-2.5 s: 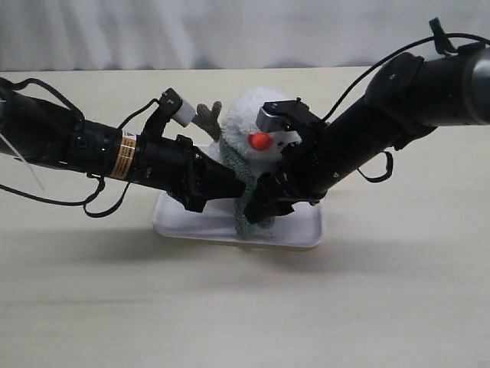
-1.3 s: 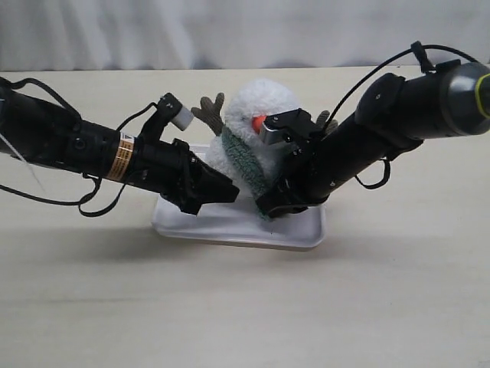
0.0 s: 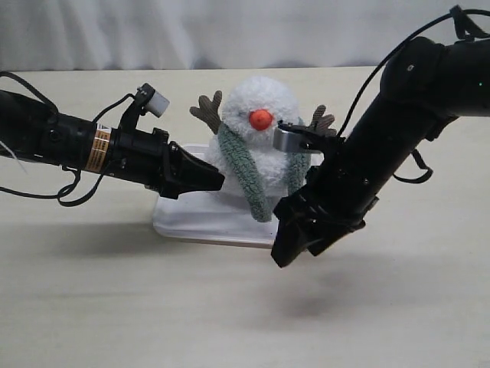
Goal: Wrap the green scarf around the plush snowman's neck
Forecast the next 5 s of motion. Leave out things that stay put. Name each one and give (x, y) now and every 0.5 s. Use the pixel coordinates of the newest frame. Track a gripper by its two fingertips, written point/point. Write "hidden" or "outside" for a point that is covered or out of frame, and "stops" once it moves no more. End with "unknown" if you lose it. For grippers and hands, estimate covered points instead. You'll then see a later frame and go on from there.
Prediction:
left gripper: (220, 186)/(224, 178) (220, 186)/(224, 178) (211, 160)/(214, 151) (121, 93)/(122, 81) (72, 79)/(73, 65) (57, 77)/(55, 62) (41, 76)/(38, 59) (42, 76)/(38, 59) (43, 74)/(39, 57) outside outside
right gripper: (273, 256)/(281, 266) (299, 225)/(308, 235) (341, 107)/(348, 124) (412, 54)/(413, 76) outside outside outside outside outside outside outside

